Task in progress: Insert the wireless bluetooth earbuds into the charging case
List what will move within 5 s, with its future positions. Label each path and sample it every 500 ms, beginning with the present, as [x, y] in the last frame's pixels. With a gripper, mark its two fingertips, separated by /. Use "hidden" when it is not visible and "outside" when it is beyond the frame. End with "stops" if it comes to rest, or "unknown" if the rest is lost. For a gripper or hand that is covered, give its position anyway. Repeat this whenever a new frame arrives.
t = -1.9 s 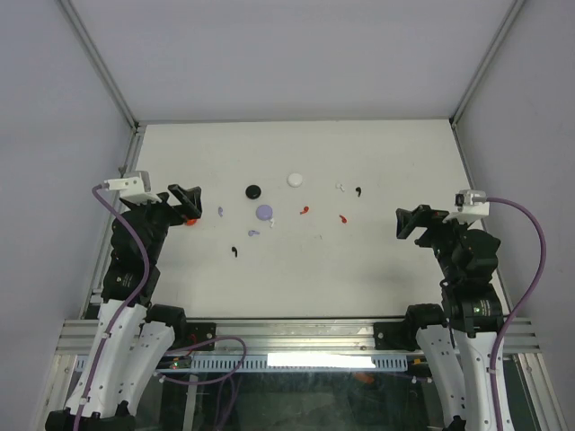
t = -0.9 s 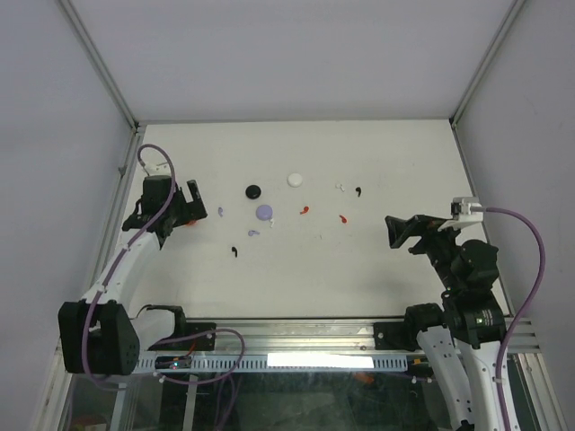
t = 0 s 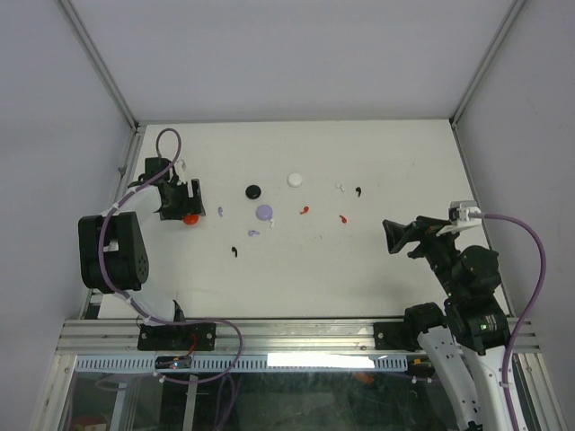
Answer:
red charging case: [190, 217] [196, 217] [198, 216] hidden [261, 211] [286, 211] [303, 214] [304, 214] [304, 217] [305, 220] [302, 224]
robot's left gripper: [182, 218]/[205, 213] [188, 219]/[208, 217] [192, 220]/[206, 219] [207, 210]/[221, 211] [245, 214]/[259, 217] [280, 212]/[293, 218] [296, 216]/[308, 224] [298, 216]/[310, 224] [298, 217]/[310, 226] [298, 219]/[311, 228] [285, 221]/[302, 236]
robot's right gripper: [384, 221]/[416, 216] [385, 221]/[417, 217] [386, 221]/[418, 216] [378, 223]/[408, 216] [355, 220]/[380, 212] [326, 219]/[345, 213] [304, 217]/[317, 213] [303, 215]/[313, 213] [303, 216]/[311, 215] [305, 217]/[309, 216] [304, 221]/[307, 219]

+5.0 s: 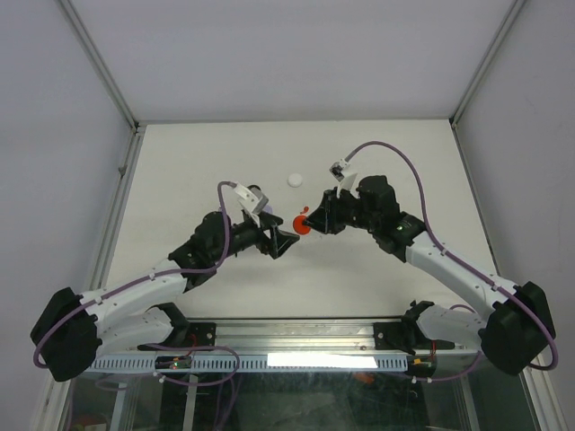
red charging case: [302, 224] [297, 223] [294, 229] [293, 233] [294, 234] [295, 237] [295, 245] stops
robot's left gripper: [282, 220]/[299, 235] [283, 225]/[289, 238] [291, 230]/[293, 237] [291, 236]/[292, 240] [291, 236]/[292, 239] [291, 236]/[292, 243] [293, 237]/[293, 245] [292, 239]/[293, 248] [294, 244]/[294, 247] stops
robot's right gripper: [304, 221]/[307, 220] [300, 220]/[302, 218] [296, 226]/[298, 223] [294, 231]/[297, 227] [293, 234]/[296, 228] [296, 237]/[297, 233] [293, 246]/[294, 241] [294, 246]/[295, 241] [294, 245]/[296, 240] [297, 242]/[299, 235] [297, 245]/[300, 234]

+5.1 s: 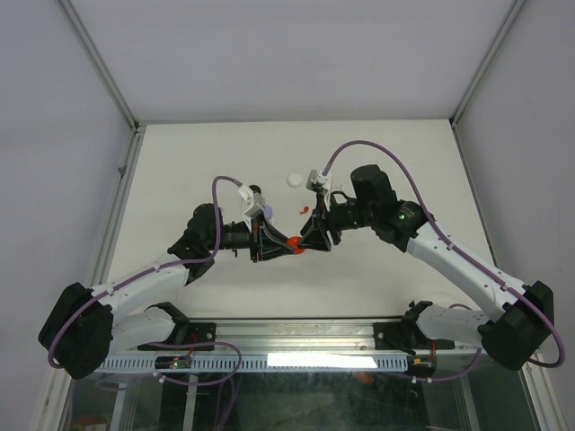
red charging case: [296, 245] [295, 246] [295, 247] [292, 245] [281, 237] [276, 234] [277, 236] stops
red earbud: [305, 210] [305, 210] [305, 210] [305, 210] [305, 210] [305, 210] [304, 210] [303, 207] [304, 210] [308, 226] [311, 232]
robot's left gripper: [294, 245]/[295, 249] [295, 245]/[295, 250] [297, 254]/[298, 259] [287, 250]/[289, 254] [274, 238]/[277, 241] [273, 236]/[276, 240] [274, 239]/[277, 243] stops
robot's right gripper: [297, 245]/[300, 234] [297, 248]/[300, 237] [302, 241]/[305, 230] [304, 233]/[312, 222] [315, 218]/[328, 212] [307, 209]/[316, 206] [304, 209]/[311, 207] [304, 208]/[310, 206] [305, 208]/[308, 207] [311, 227]/[313, 226] [316, 234]/[322, 229]

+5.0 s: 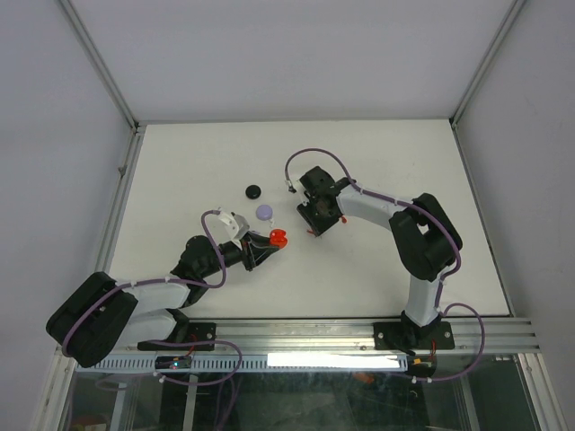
red charging case: [279, 239] [279, 239] [279, 238] [279, 239] [279, 239] [280, 237] [283, 234] hidden hidden [287, 227] [287, 228]
robot's left gripper: [276, 242]/[278, 246] [276, 242]/[278, 246] [275, 241]/[278, 245] [276, 242]/[278, 246] [276, 242]/[279, 246] [277, 241]/[280, 244] [282, 237]/[284, 242] [285, 230]/[287, 235] stops
robot's right gripper: [316, 234]/[322, 229] [318, 228]/[325, 224] [312, 220]/[320, 217] [312, 226]/[318, 224] [314, 227]/[318, 226] [313, 221]/[316, 220] [300, 219]/[303, 216] [289, 223]/[291, 220] [286, 222]/[289, 219] [287, 223]/[289, 220] [285, 227]/[287, 223]

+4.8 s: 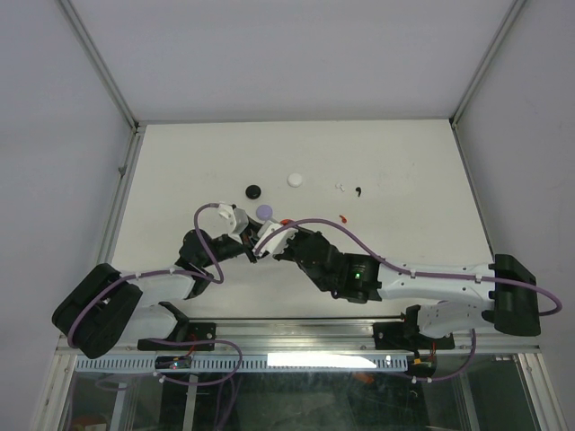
red charging case: [287, 228] [288, 228] [288, 229] [288, 228] [287, 226] [285, 223] hidden [275, 220] [270, 219] stops
robot's left gripper: [286, 232]/[287, 237] [285, 231]/[287, 236] [286, 232]/[288, 237] [286, 232]/[288, 237] [285, 231]/[287, 236] [281, 227]/[284, 231] [279, 226]/[282, 231] [270, 222]/[274, 226] stops
robot's right gripper: [285, 226]/[288, 223] [285, 227]/[287, 224] [287, 228]/[289, 225] [286, 230]/[287, 227] [279, 230]/[282, 226] [276, 231]/[283, 224] [279, 224]/[289, 215] [324, 210]/[336, 206] [340, 219]/[350, 217] [338, 217]/[345, 216] [323, 223]/[329, 220]

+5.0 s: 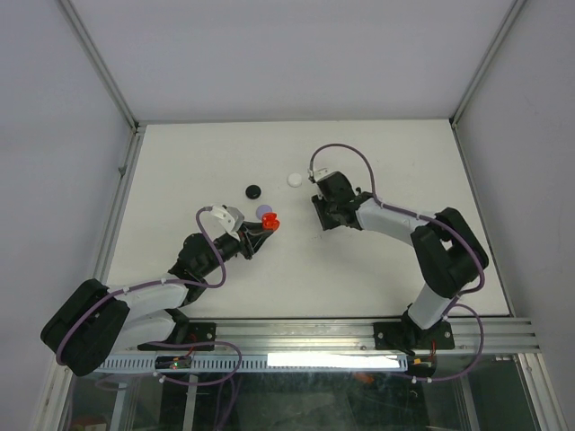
robot's right gripper: [323, 223]/[329, 220] [317, 222]/[334, 214] [316, 225]/[337, 215] [315, 229]/[334, 221] [320, 229]/[335, 223] [324, 222]/[332, 219] [327, 223]/[332, 222] [319, 220]/[322, 219] [297, 211]/[300, 209] [279, 214]/[282, 212] [270, 216]/[272, 214]

